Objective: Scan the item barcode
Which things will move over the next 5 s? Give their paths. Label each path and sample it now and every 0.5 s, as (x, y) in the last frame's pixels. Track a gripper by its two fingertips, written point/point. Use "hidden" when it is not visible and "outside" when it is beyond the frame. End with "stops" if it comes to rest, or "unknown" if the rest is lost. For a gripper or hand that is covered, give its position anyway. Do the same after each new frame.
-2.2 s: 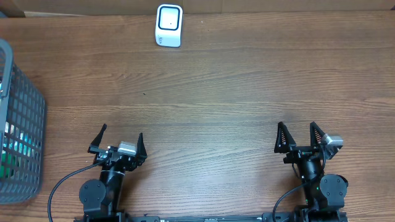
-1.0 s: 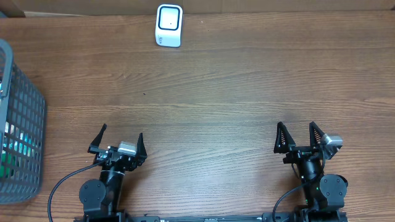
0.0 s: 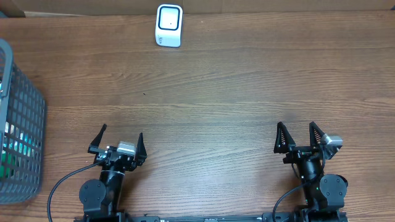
robot's left gripper: (106, 126)/(140, 134) (107, 128)/(141, 133) (91, 113)/(129, 116) (91, 74)/(127, 71) outside outside outside outside/(7, 152) outside/(12, 154) (11, 181)/(19, 163) outside

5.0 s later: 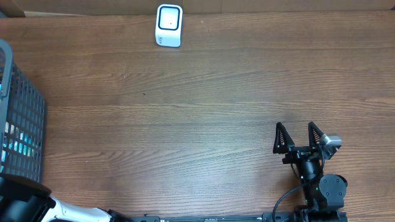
robot's left gripper: outside outside (124, 72)/(146, 67) (175, 124)/(193, 123) (172, 142)/(189, 139) (169, 141)/(198, 137) (154, 99)/(189, 92) (92, 80)/(129, 65) (3, 81)/(40, 50) outside outside

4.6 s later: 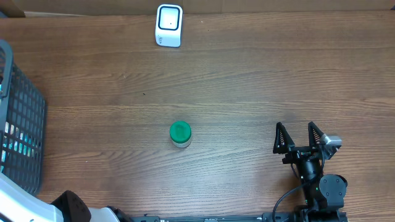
robot's left gripper: outside outside outside outside outside outside outside outside outside/(6, 113) (10, 143)/(24, 121) (23, 154)/(32, 140)

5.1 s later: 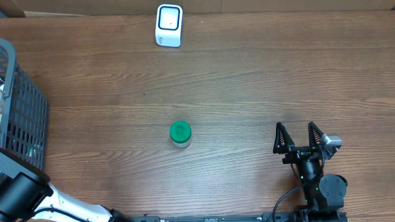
small teal tissue pack: (25, 148) (56, 130) (86, 113) (117, 95) (137, 115) (154, 128) (162, 130) stops
robot's left gripper: (26, 152)/(31, 143) outside (1, 89)/(6, 83) (111, 99)/(116, 97) (144, 124)/(148, 122) (137, 128)/(159, 121) (119, 100)/(147, 89) outside outside outside/(8, 110) outside

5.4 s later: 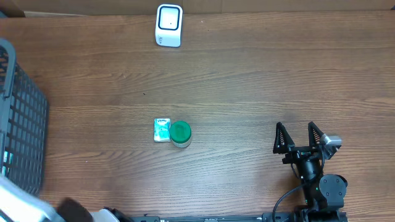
beige and brown snack bag: hidden (72, 67) (144, 120) stops
robot's left gripper: outside (79, 75)/(80, 75) (131, 116)/(147, 109) (94, 71)/(130, 59) outside outside outside outside outside outside outside

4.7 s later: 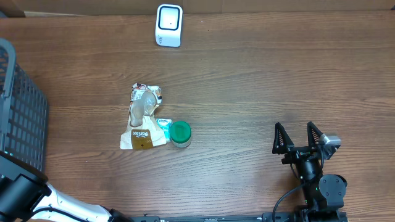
teal wipes packet: hidden hidden (7, 143) hidden hidden (123, 150) (127, 156) (125, 162) stops
robot's left gripper: outside outside outside outside (60, 104)/(61, 104) (114, 129)/(115, 128) (109, 130)/(138, 116) (102, 126)/(133, 113) (86, 124)/(124, 117) (68, 131)/(114, 128) (64, 118)/(110, 116)

